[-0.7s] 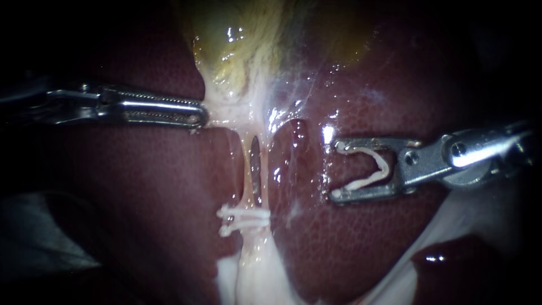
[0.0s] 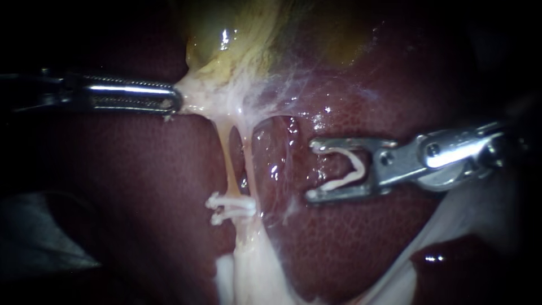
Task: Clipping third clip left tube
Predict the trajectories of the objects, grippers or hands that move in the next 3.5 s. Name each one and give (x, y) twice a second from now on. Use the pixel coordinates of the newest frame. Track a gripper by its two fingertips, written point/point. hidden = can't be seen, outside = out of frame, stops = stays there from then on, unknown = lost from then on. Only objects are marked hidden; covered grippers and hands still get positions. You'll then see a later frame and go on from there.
white surgical clip: (339, 169) (309, 168) (279, 167) (265, 169) (264, 168) (251, 166) (231, 173) (229, 175)
right gripper: (311, 145)/(307, 196) (283, 146)/(278, 193) (256, 147)/(249, 190) (241, 149)/(233, 191) (240, 148)/(233, 190) (227, 148)/(222, 186) (204, 156)/(202, 193) (198, 158)/(199, 196)

